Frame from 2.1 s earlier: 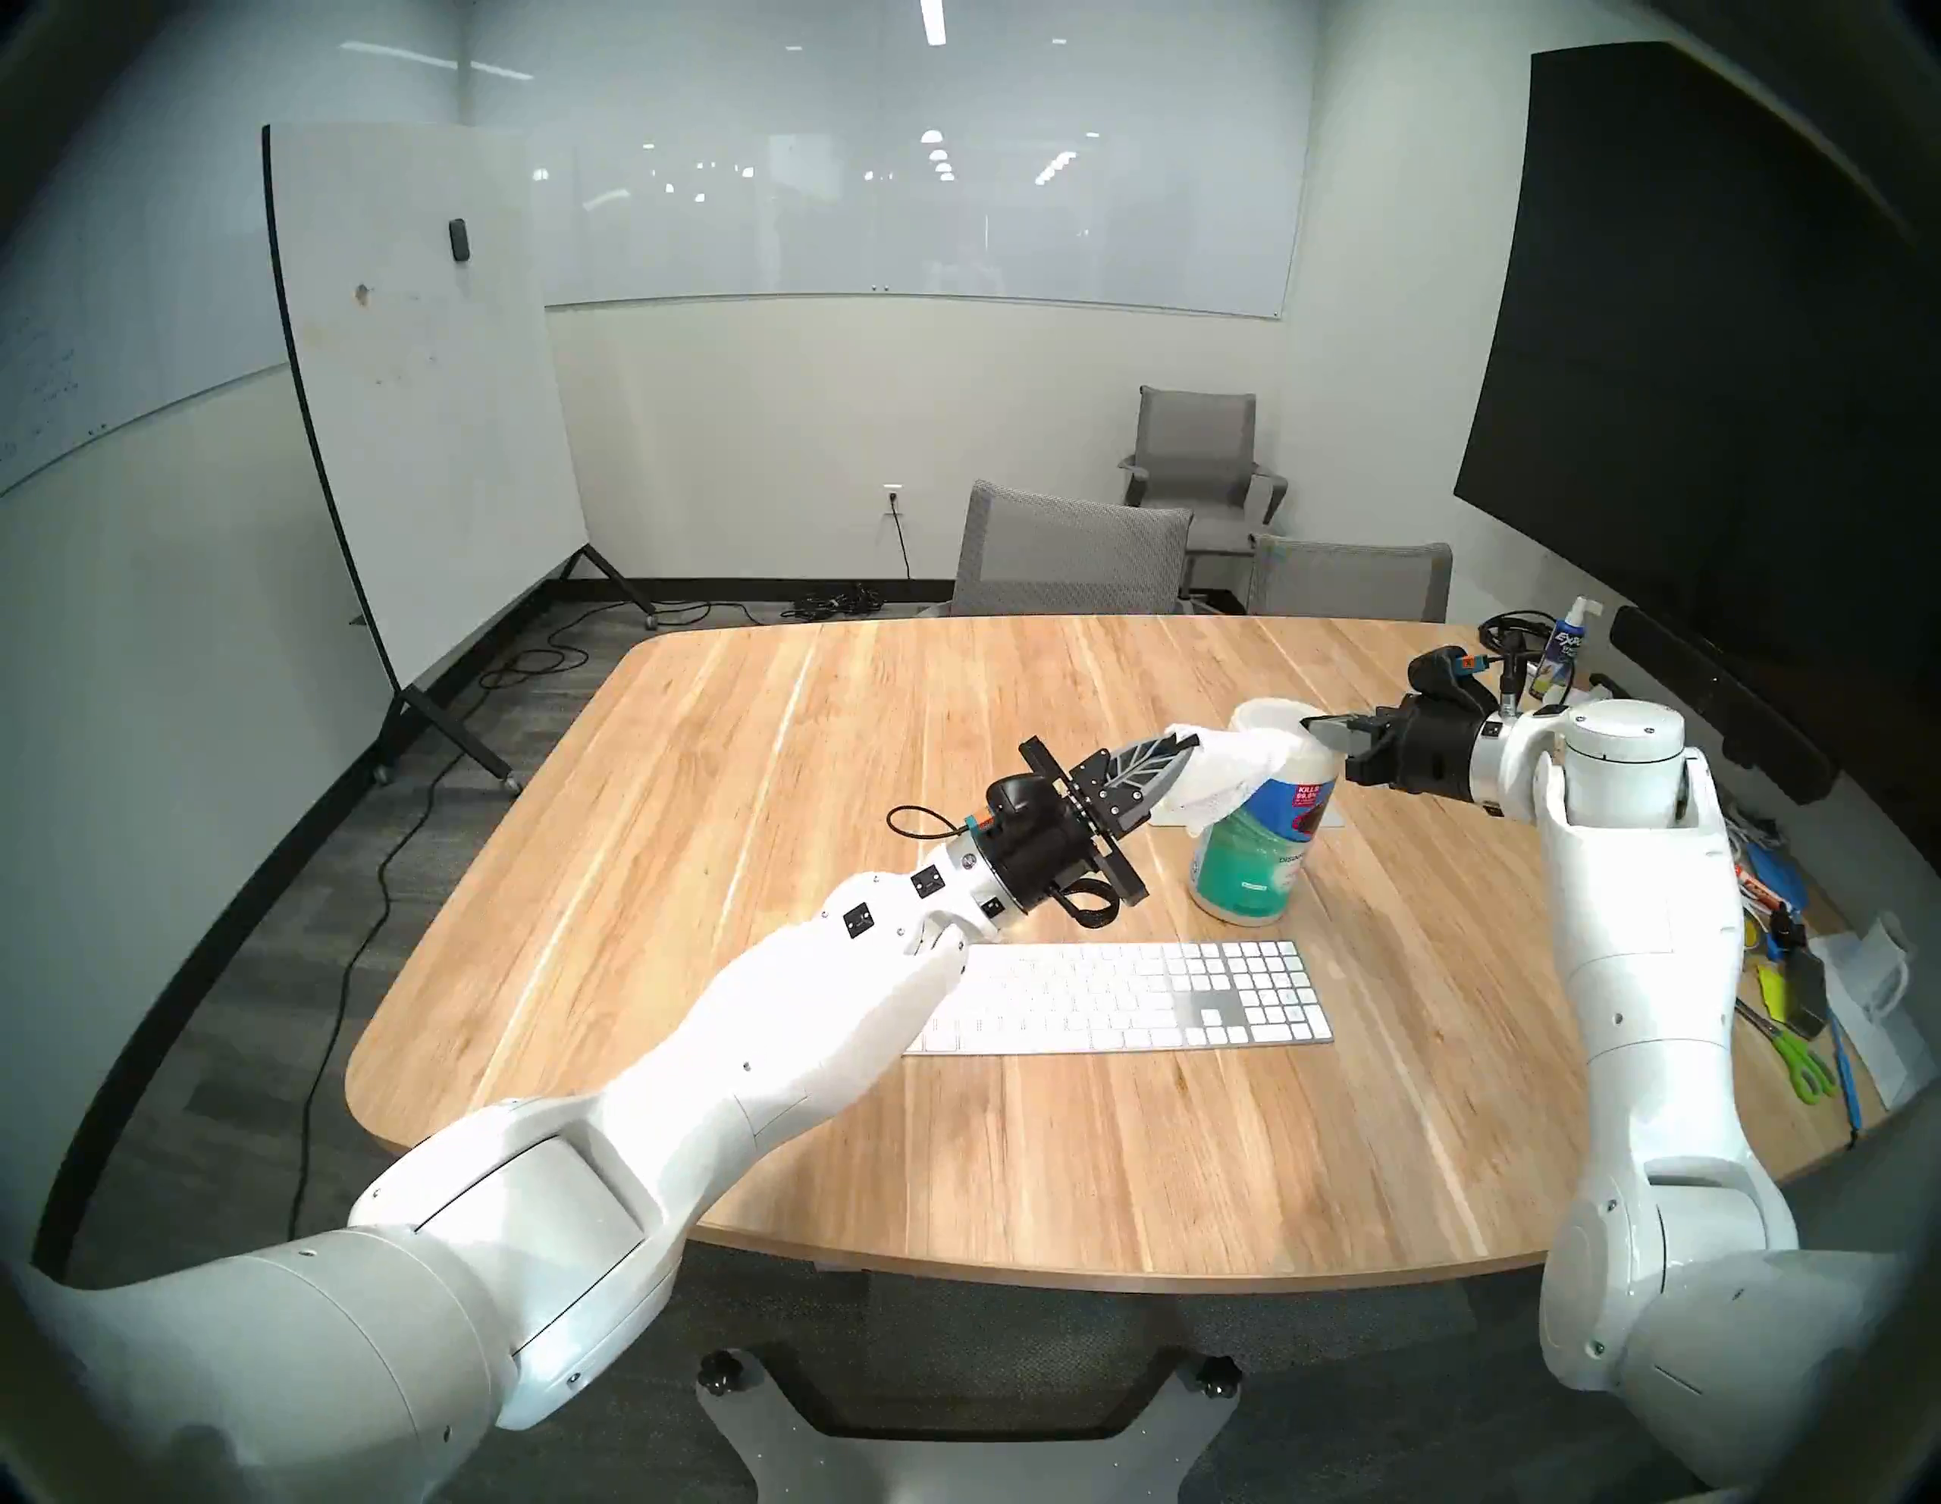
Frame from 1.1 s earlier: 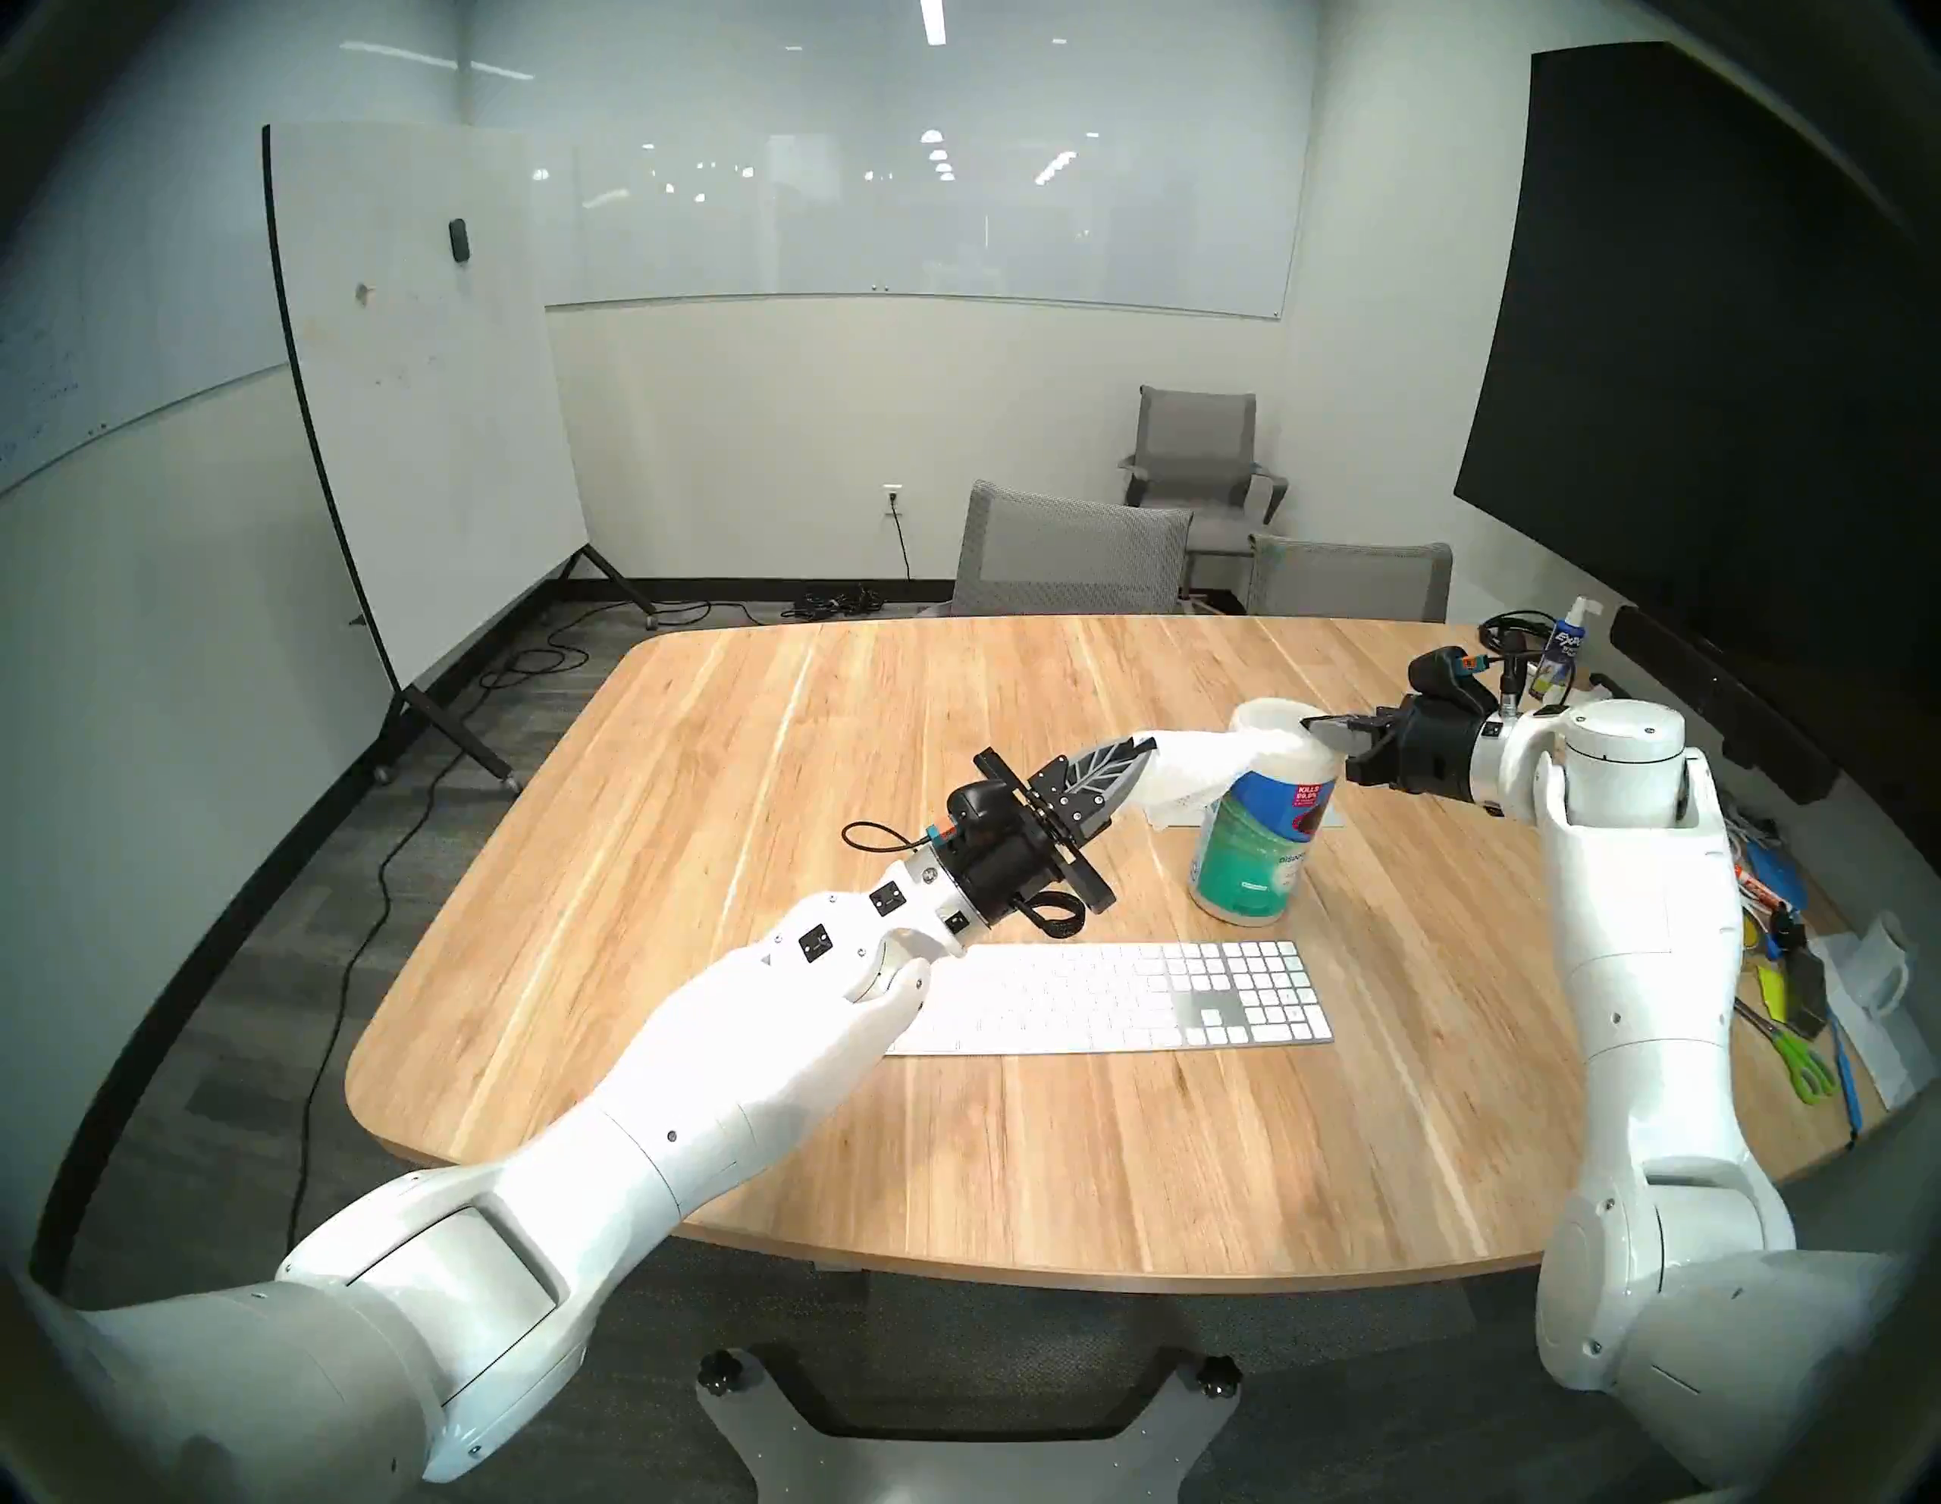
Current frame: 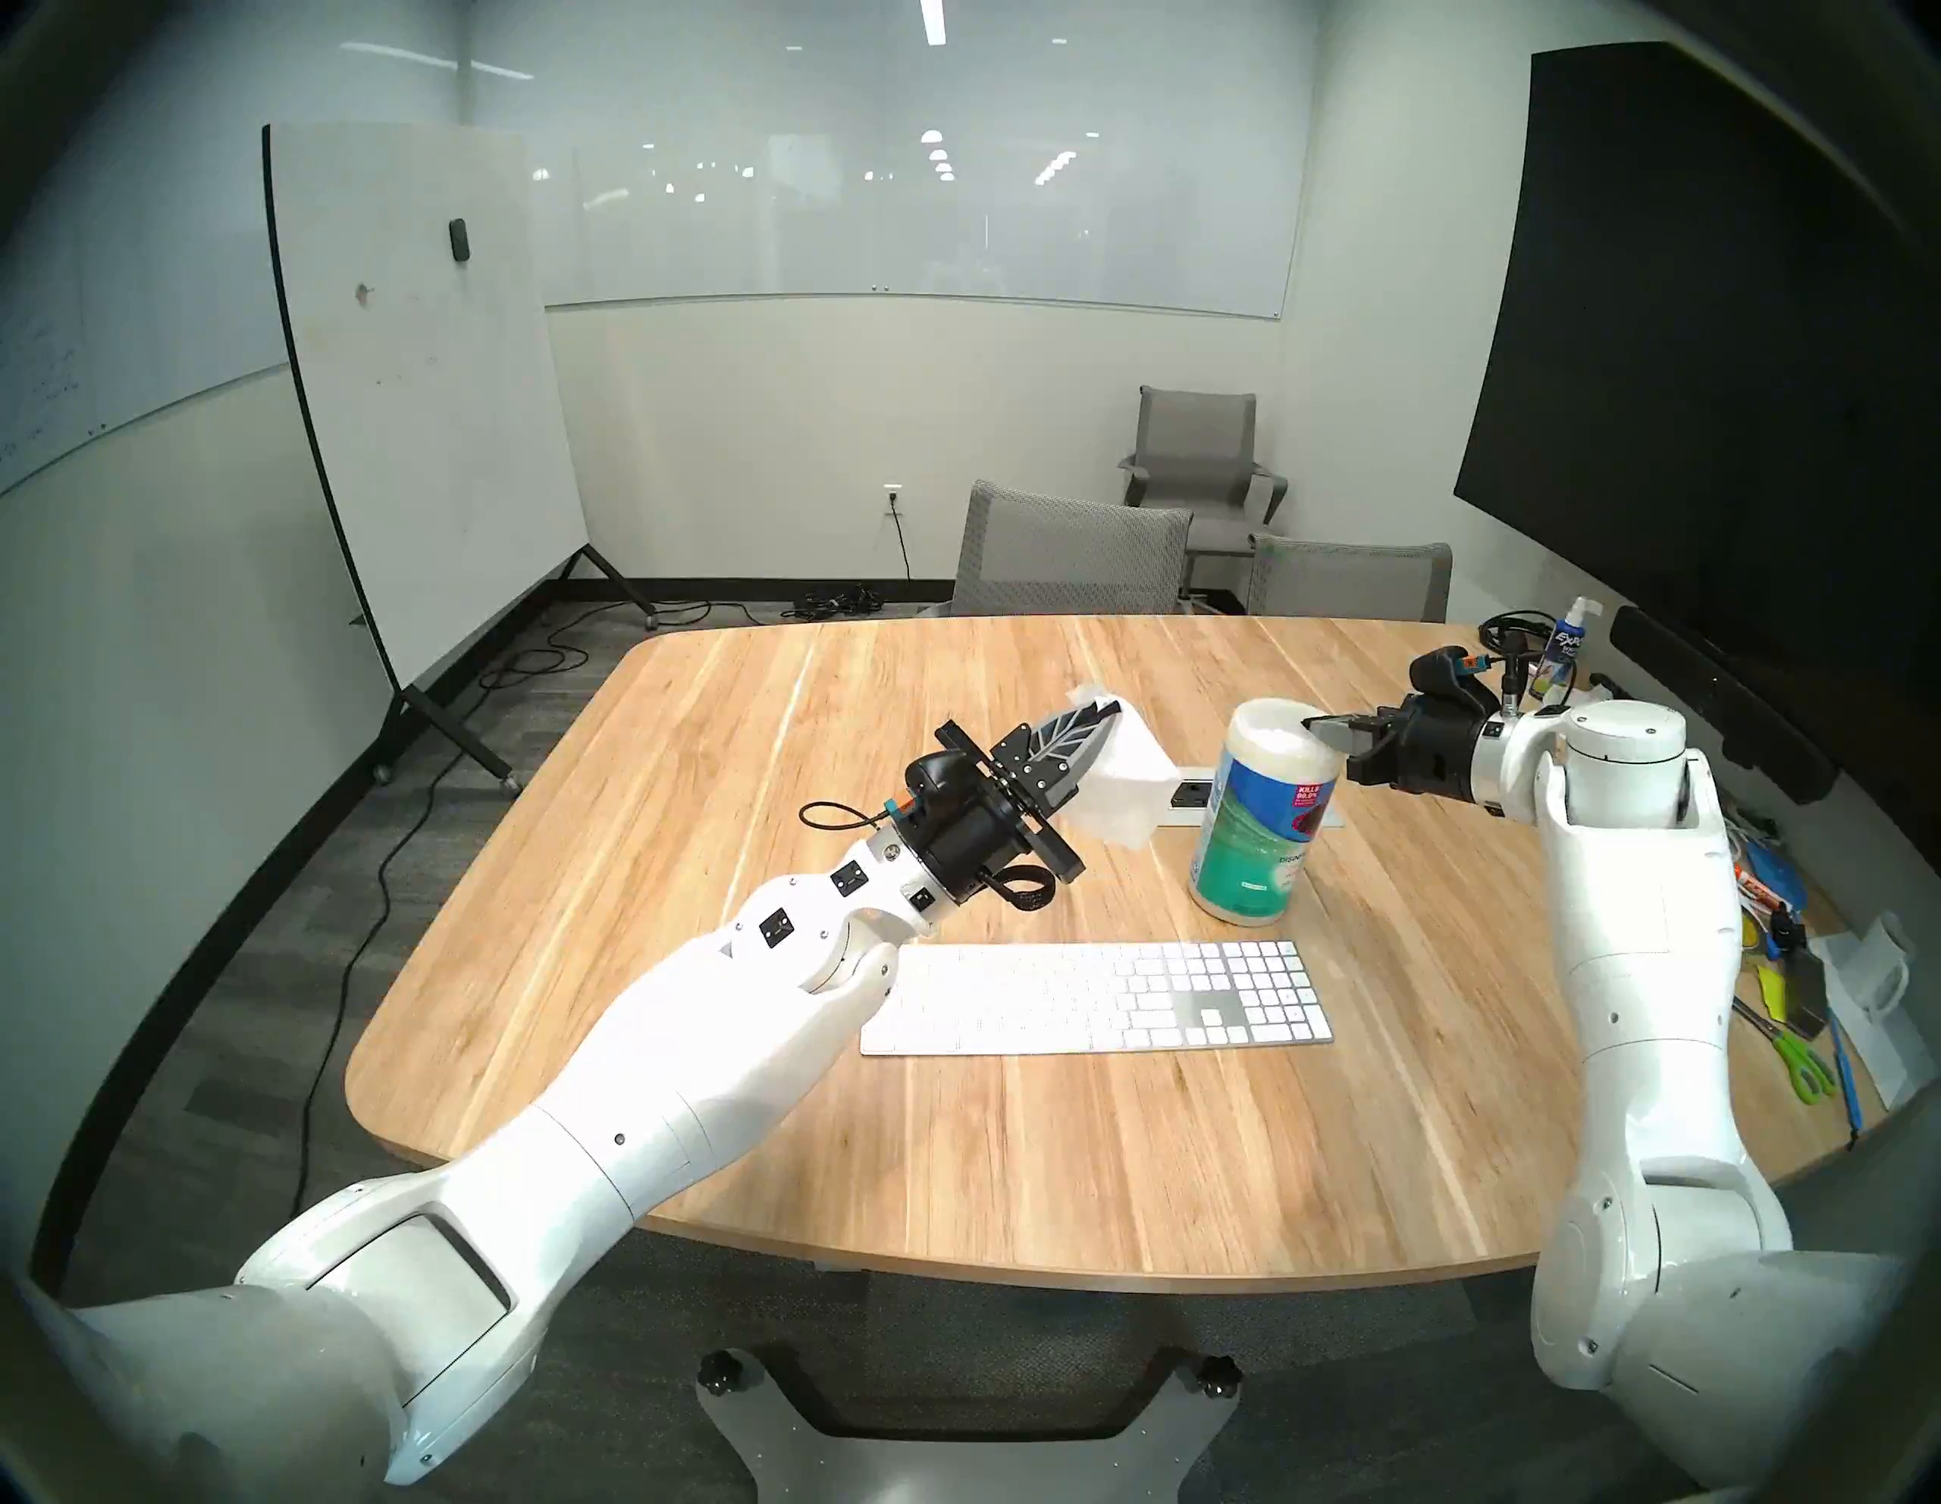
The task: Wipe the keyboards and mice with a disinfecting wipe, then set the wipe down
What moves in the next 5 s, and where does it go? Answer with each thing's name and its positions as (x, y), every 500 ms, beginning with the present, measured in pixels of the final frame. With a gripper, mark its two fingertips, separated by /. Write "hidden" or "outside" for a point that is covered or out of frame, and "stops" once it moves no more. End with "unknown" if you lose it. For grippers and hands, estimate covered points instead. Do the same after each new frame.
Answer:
white disinfecting wipe: (1116, 770) (1113, 782) (1113, 782) (1113, 788) (1107, 801) (1142, 837) (1185, 892) (1215, 953) (1219, 980) stops
robot's left gripper: (1116, 698)/(1119, 701) (1116, 701)/(1119, 704) (1116, 696)/(1119, 699) (1128, 703)/(1131, 706) (1125, 732)/(1127, 735) (1162, 749)/(1165, 752) (1218, 839)/(1220, 842) (1255, 893)/(1257, 897) (1235, 919)/(1238, 923) stops
robot's right gripper: (1311, 725)/(1309, 726) (1325, 689)/(1323, 690) (1405, 648)/(1370, 657) (1444, 642)/(1385, 655) stops

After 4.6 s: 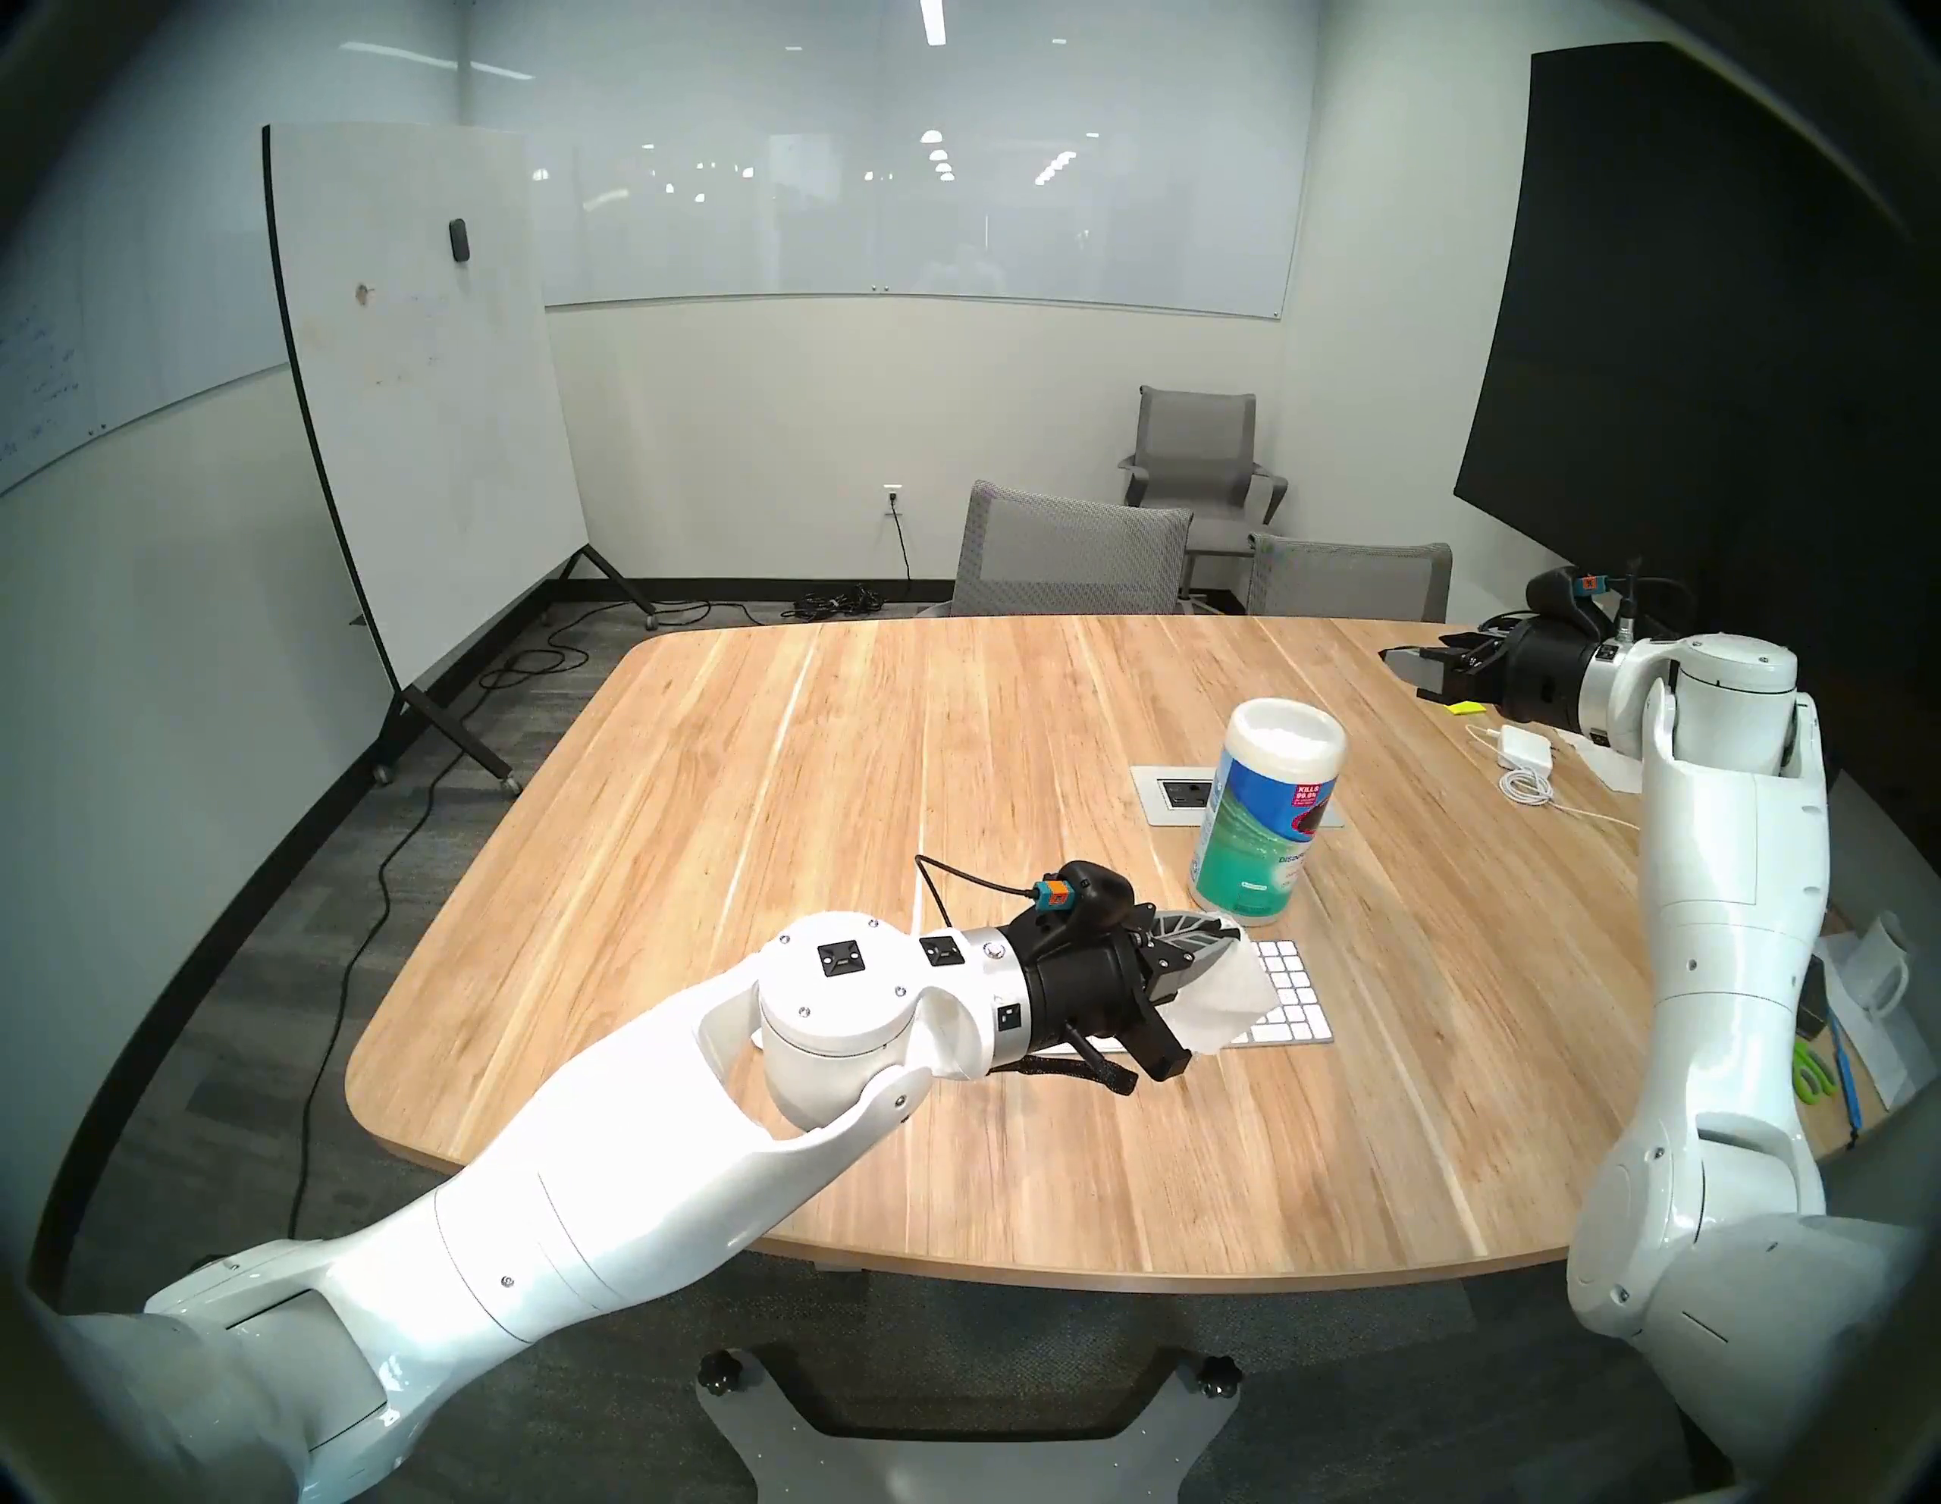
white disinfecting wipe: (1213, 989) (1215, 985) (1215, 982) (1216, 976) (1210, 970) (1149, 953) (1085, 891) (1119, 830) (1165, 838) (1176, 881) (1188, 923)
robot's left gripper: (1234, 928)/(1237, 931) (1236, 925)/(1239, 928) (1233, 918)/(1235, 920) (1232, 912)/(1234, 915) (1237, 912)/(1247, 924) (1182, 871)/(1252, 947) (1065, 799)/(1068, 801) (1132, 745)/(1134, 746) (1246, 815)/(1248, 816) (1227, 840)/(1229, 841) (1226, 856)/(1228, 858)

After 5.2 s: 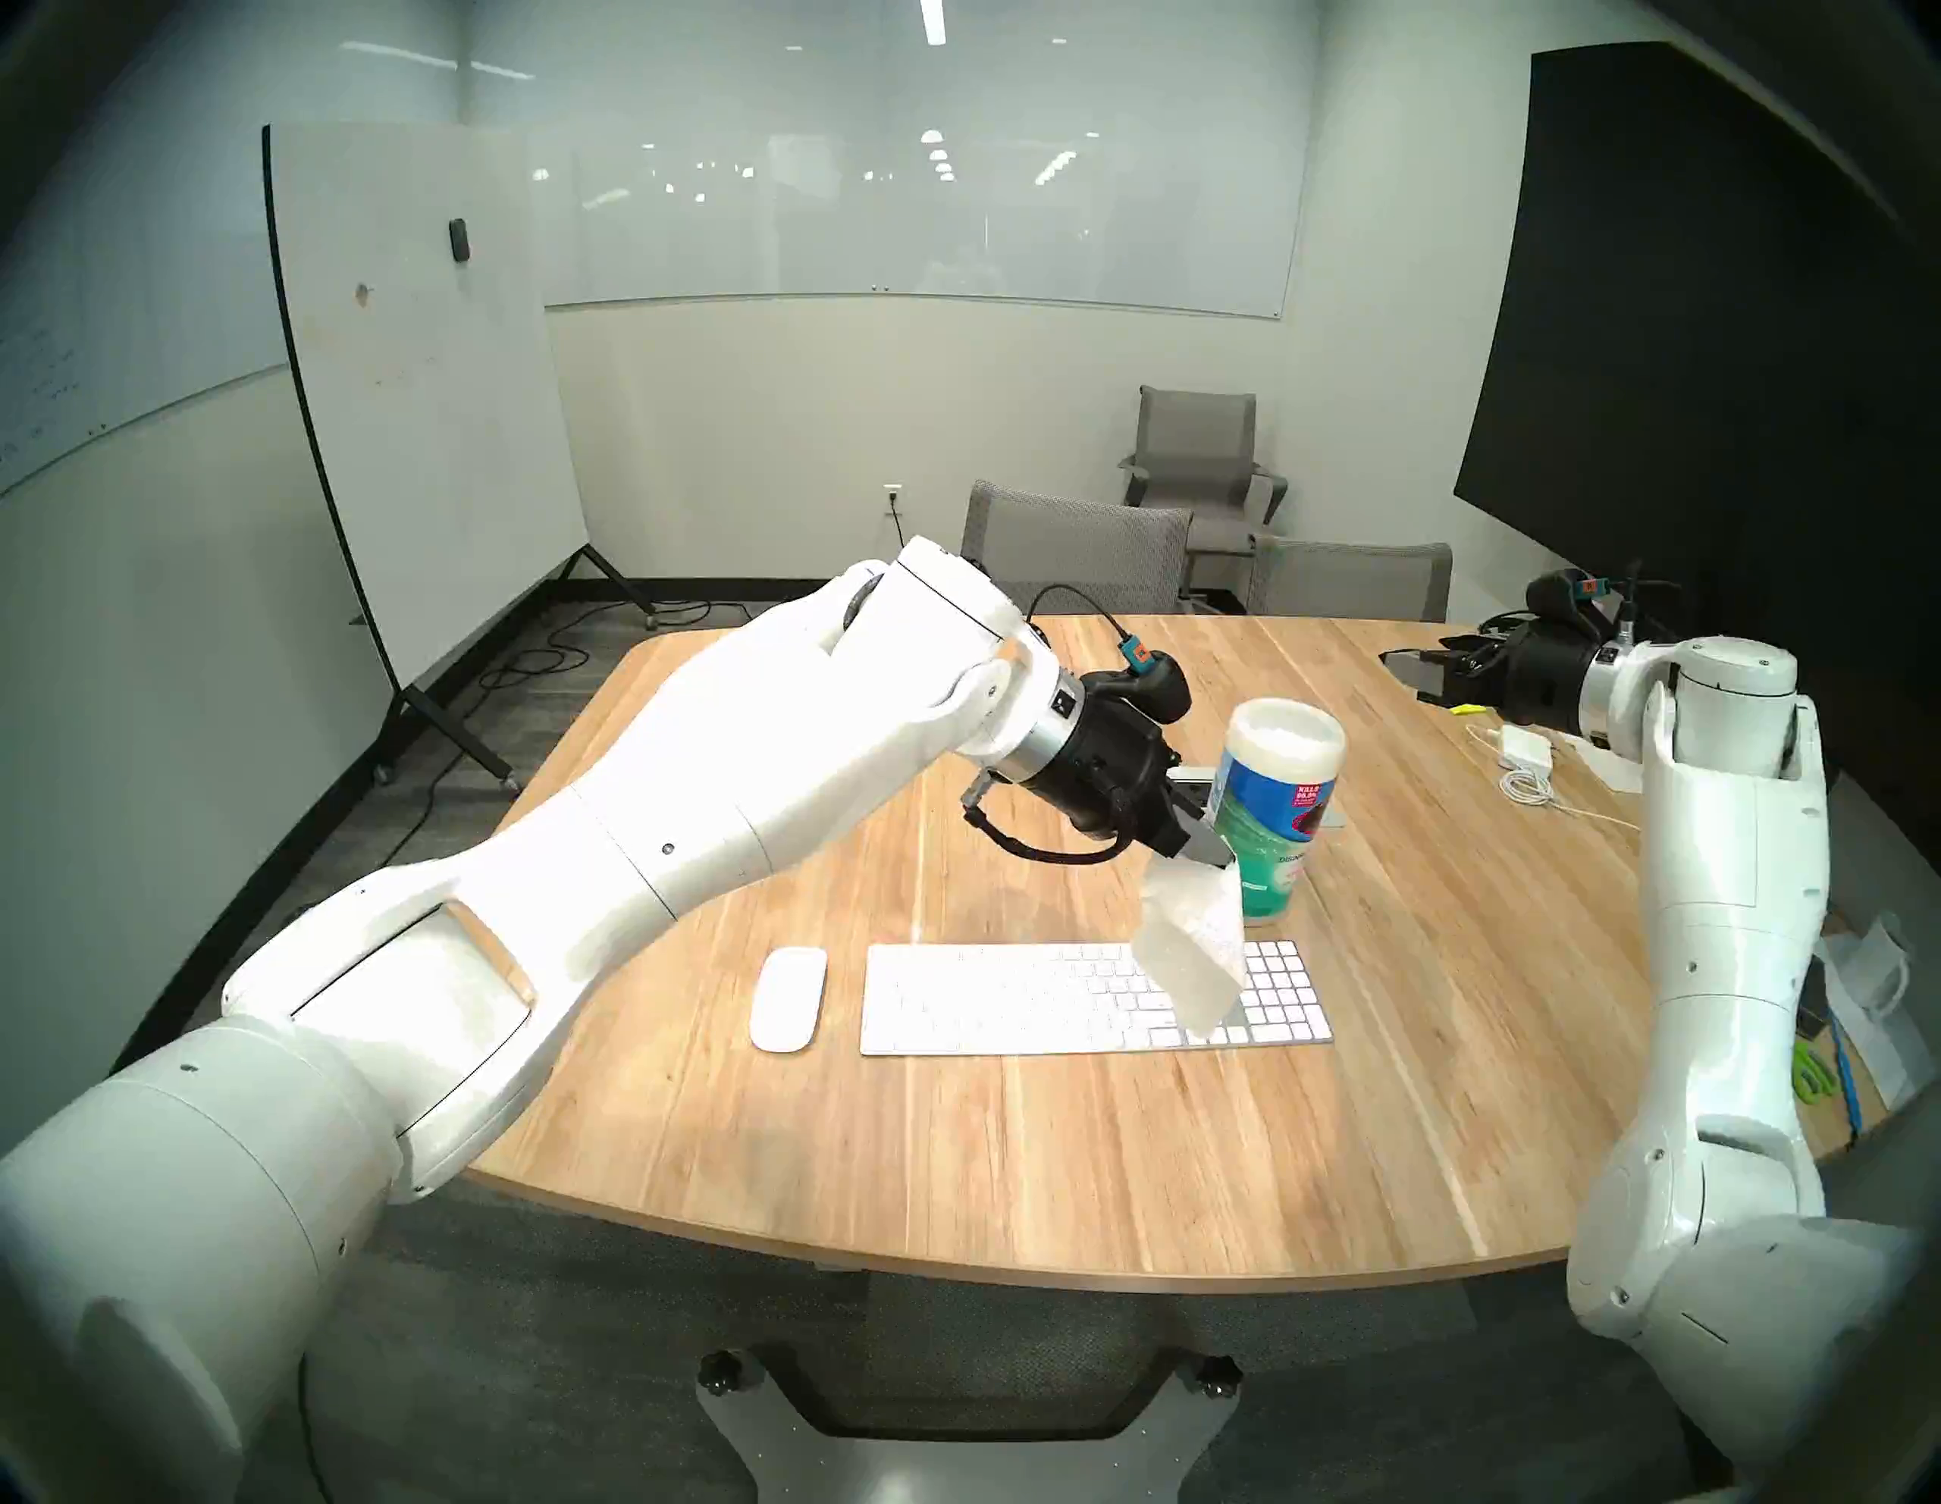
white disinfecting wipe: (1192, 940) (1224, 939) (1257, 938) (1289, 937) (1295, 925) (1313, 916) (1316, 923) (1319, 931) (1301, 967) (1243, 1022) (1180, 1037)
robot's left gripper: (1231, 855)/(1233, 857) (1230, 839)/(1232, 841) (1292, 815)/(1293, 817) (1334, 877)/(1335, 880) (1346, 868)/(1346, 871) (1368, 853)/(1370, 856) (1379, 849)/(1396, 876) (1382, 848)/(1399, 874) (1341, 916)/(1379, 999) (1233, 964)/(1235, 967) (1185, 964)/(1186, 967)

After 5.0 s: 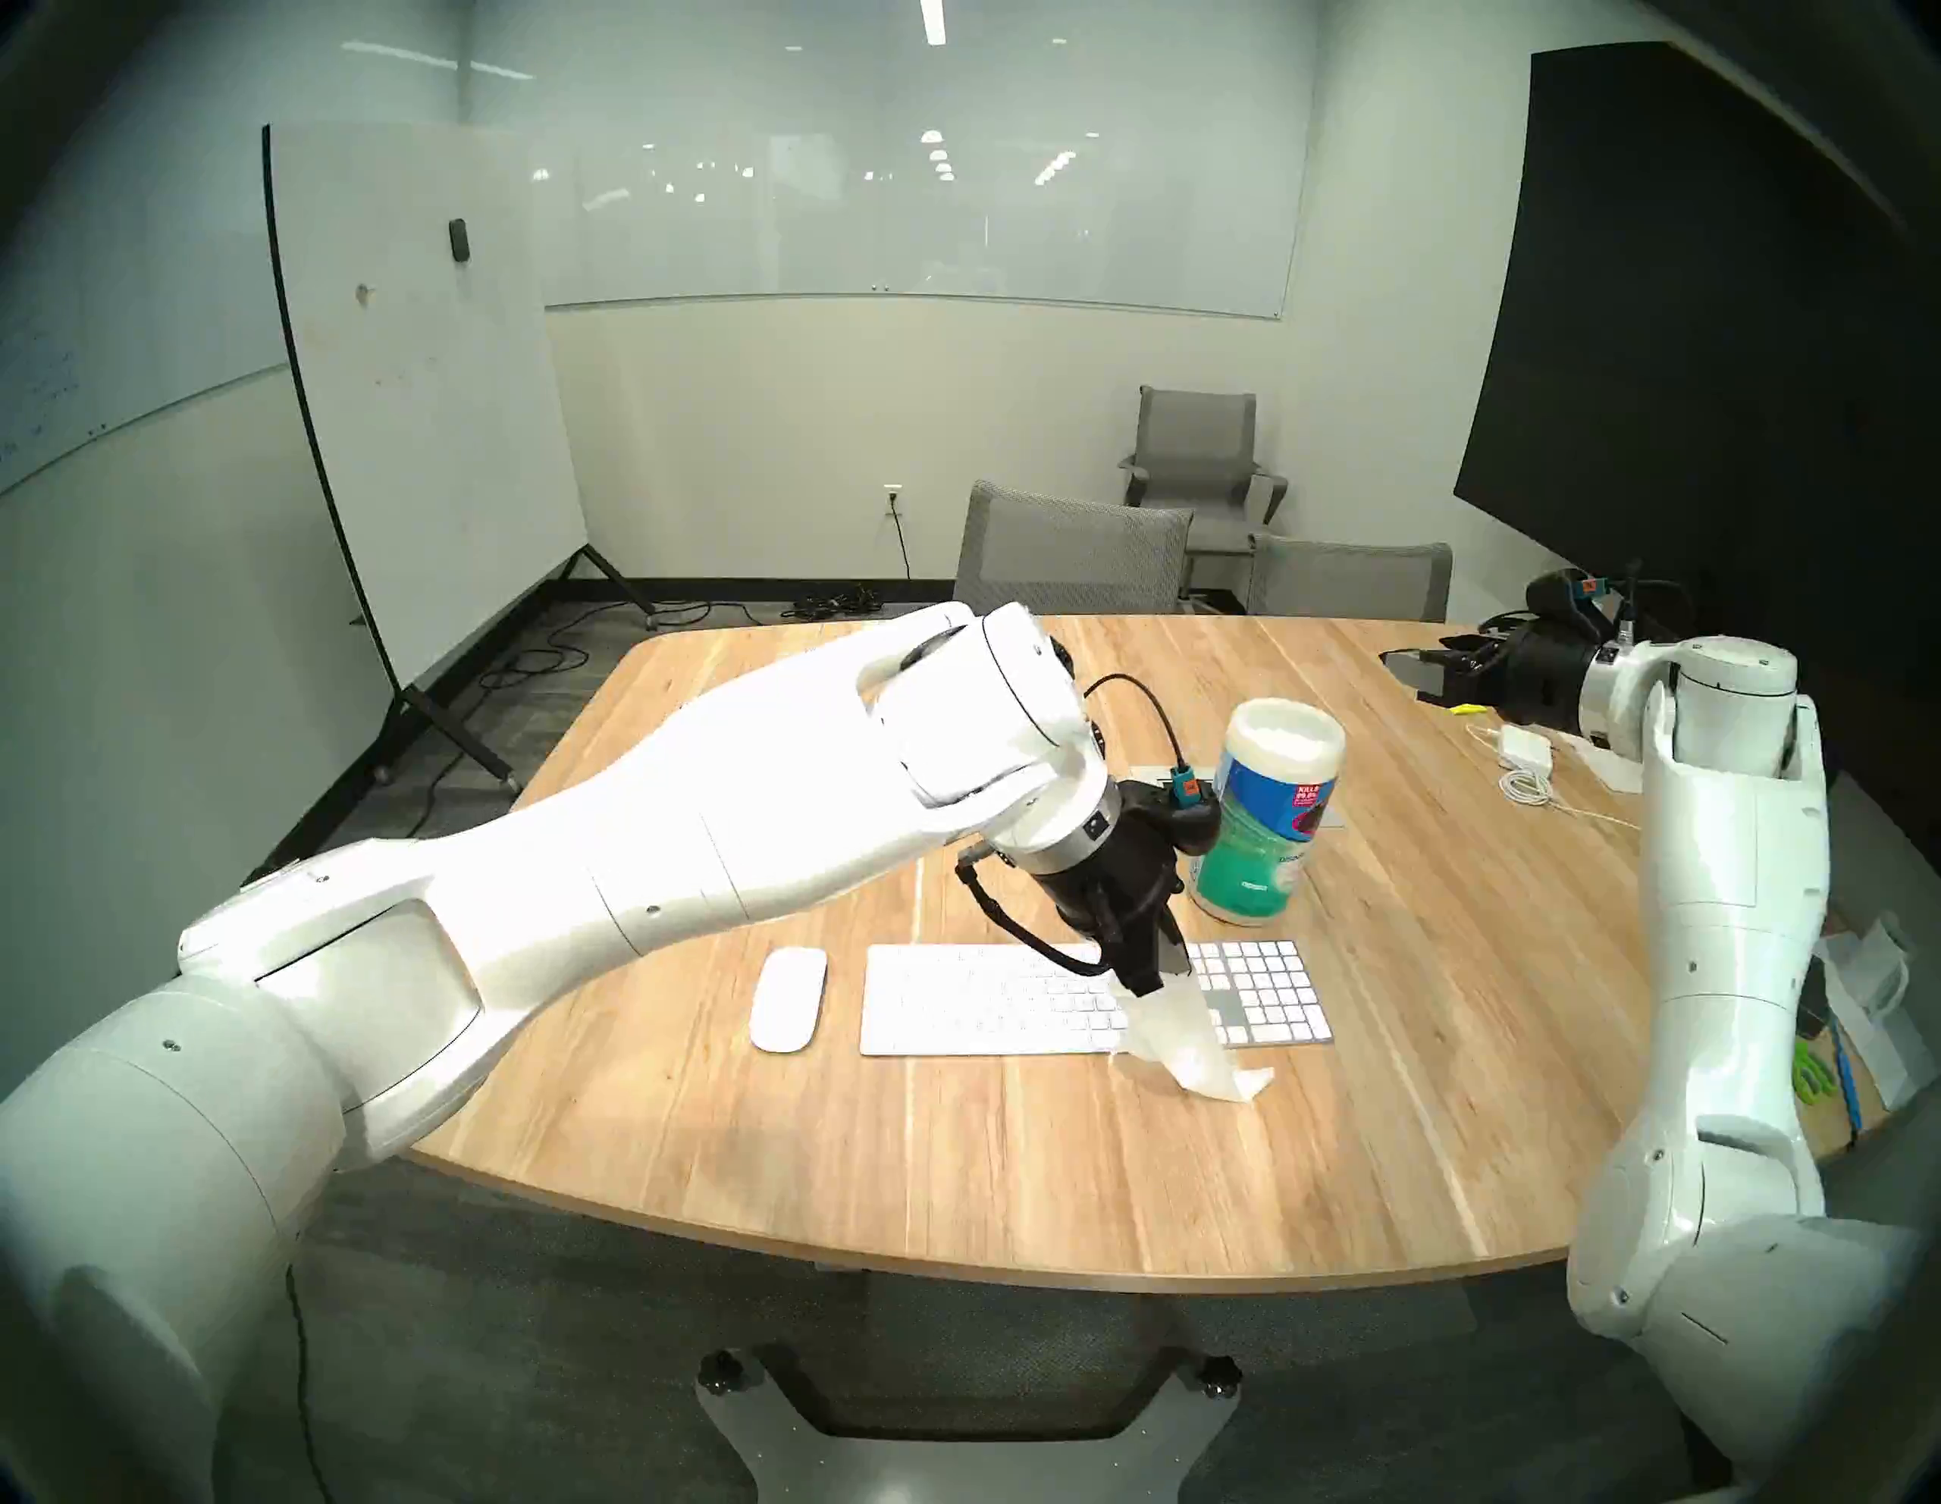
white disinfecting wipe: (1180, 1037) (1150, 1035) (1136, 1038) (1111, 1040) (1068, 1039) (1024, 1037) (995, 1034) (977, 1025) (974, 1013) (991, 1017) (1009, 1020)
robot's left gripper: (1185, 964)/(1186, 967) (1103, 946)/(1104, 948) (1088, 963)/(1089, 965) (1056, 1004)/(1057, 1006) (1018, 1026)/(1019, 1028) (938, 1022)/(939, 1025) (907, 1003)/(908, 1006) (902, 975)/(903, 977) (910, 946)/(911, 948) (952, 950)/(953, 952) (981, 941)/(982, 943)

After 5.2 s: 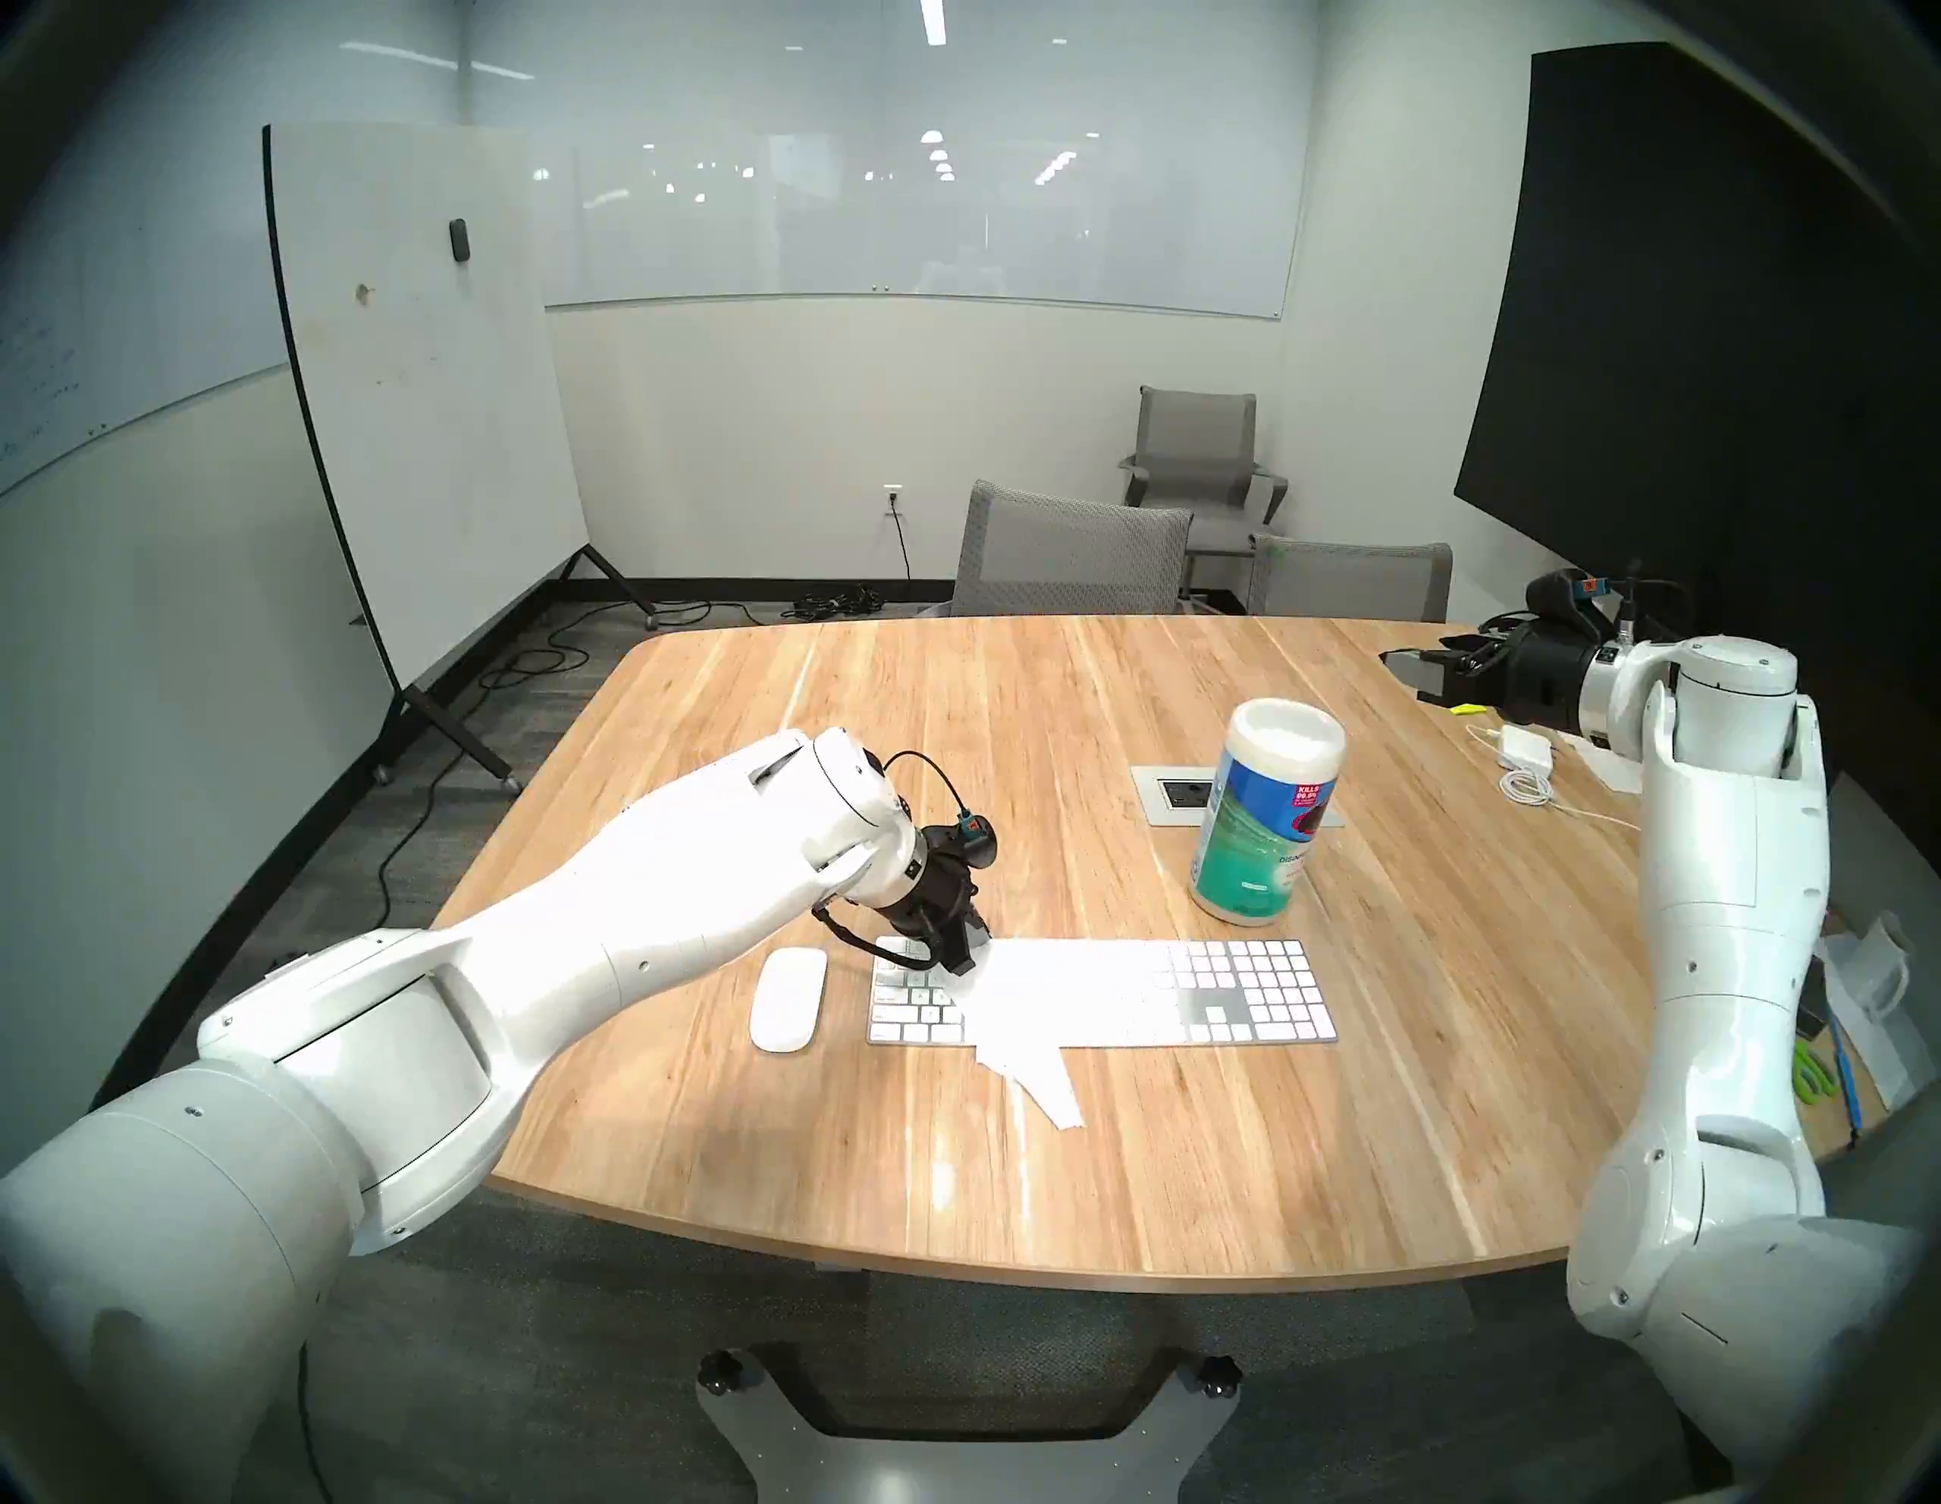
white disinfecting wipe: (1016, 1022) (1028, 1034) (1035, 1042) (1040, 1042) (1051, 1027) (1065, 1018) (1080, 1015) (1095, 1013) (1125, 1015) (1158, 1026) (1171, 1030)
robot's left gripper: (990, 935)/(991, 937) (1007, 927)/(1008, 929) (1030, 957)/(1031, 959) (1035, 941)/(1036, 943) (1061, 928)/(1062, 930) (1086, 923)/(1088, 926) (1124, 916)/(1125, 918) (1148, 926)/(1150, 928) (1181, 927)/(1183, 929) (1260, 961)/(1261, 963) (1274, 976)/(1276, 978)

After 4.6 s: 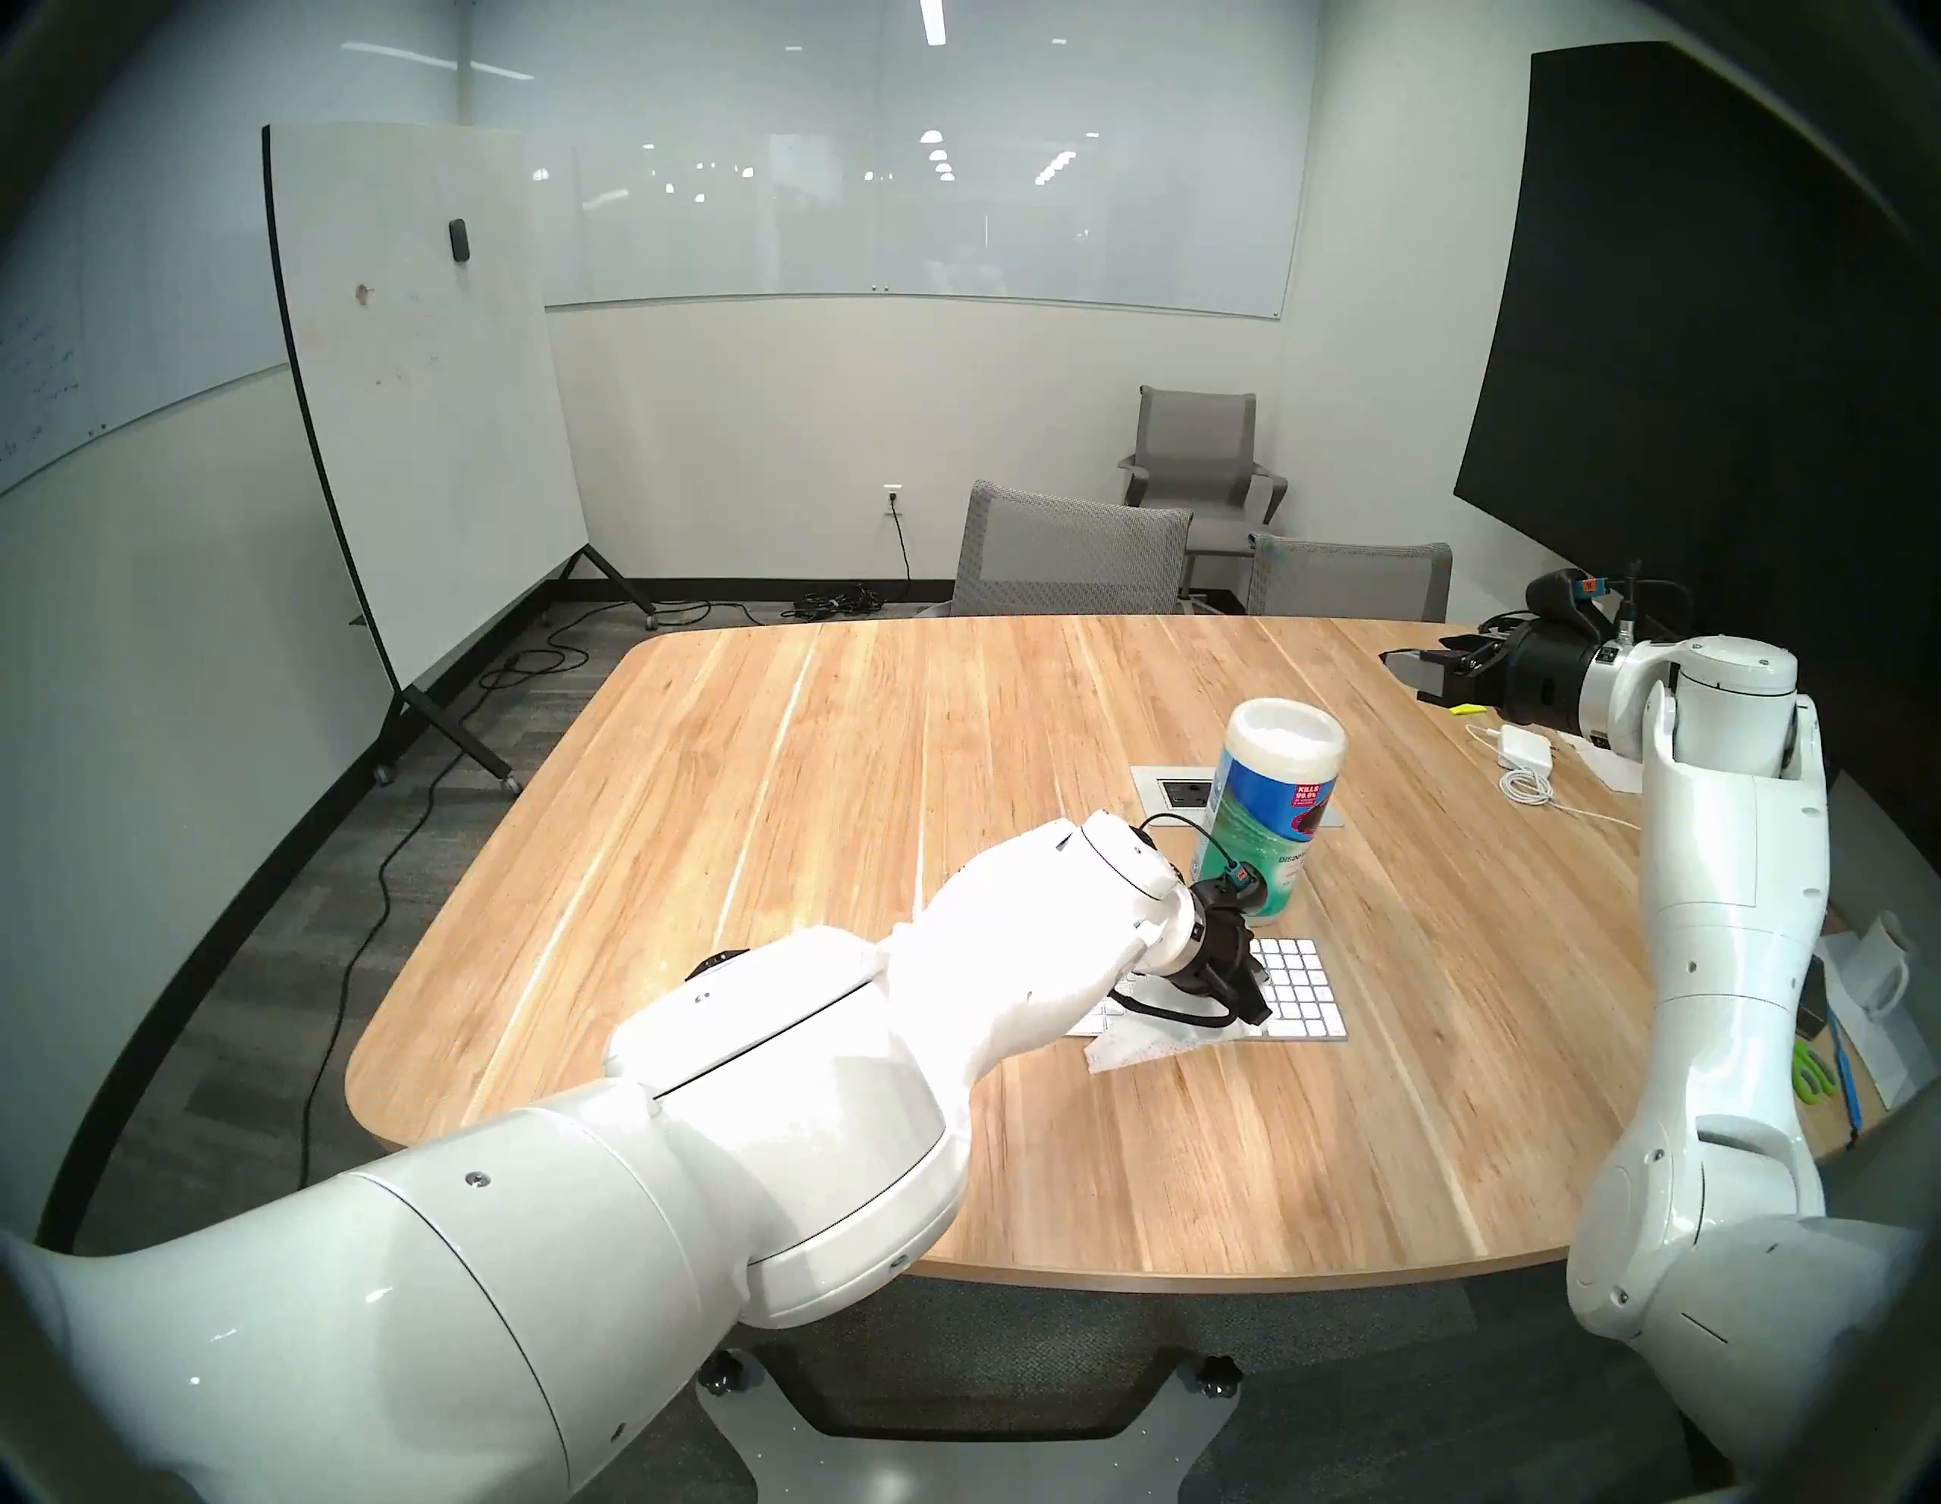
white disinfecting wipe: (1165, 1028) (1173, 1030) (1189, 1025) (1203, 1027) (1215, 1038) (1236, 1045) (1234, 1050) (1184, 1041) (1119, 1030) (1052, 1029) (967, 1026)
robot's left gripper: (1264, 973)/(1266, 975) (1274, 975)/(1276, 977) (1269, 940)/(1271, 942) (1276, 948)/(1278, 950) (1282, 955)/(1284, 957) (1341, 1002)/(1343, 1004) (1330, 1023)/(1331, 1025) (1275, 1009)/(1276, 1011) (1210, 1000)/(1212, 1001) (1157, 1011)/(1158, 1013) (1074, 1002)/(1075, 1003)

